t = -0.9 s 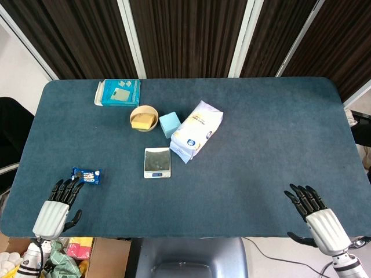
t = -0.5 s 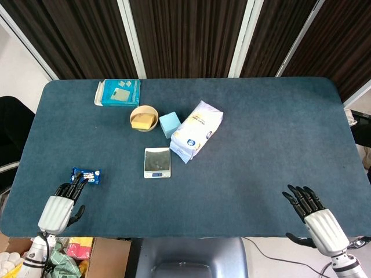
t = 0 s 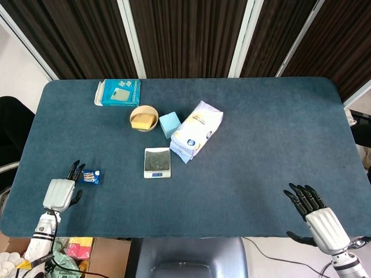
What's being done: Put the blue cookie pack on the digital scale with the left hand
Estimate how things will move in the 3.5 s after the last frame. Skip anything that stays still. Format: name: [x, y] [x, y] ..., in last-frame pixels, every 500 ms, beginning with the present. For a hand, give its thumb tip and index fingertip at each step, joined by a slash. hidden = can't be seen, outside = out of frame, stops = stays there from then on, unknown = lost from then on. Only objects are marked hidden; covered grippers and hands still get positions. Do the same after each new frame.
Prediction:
blue cookie pack: [86, 176] [86, 176] [91, 171] [119, 159] [154, 155] [156, 158] stops
left robot hand: [81, 190]/[85, 164] [83, 185]/[86, 166] [90, 177]/[91, 165] [118, 164]/[119, 152] [152, 159]/[154, 146] [153, 157]/[154, 145] [146, 160]/[148, 146] [135, 168]/[139, 148]
right robot hand: [286, 232]/[283, 191] [287, 231]/[284, 189] [287, 231]/[285, 188] [286, 231]/[284, 189] [290, 230]/[288, 187] stops

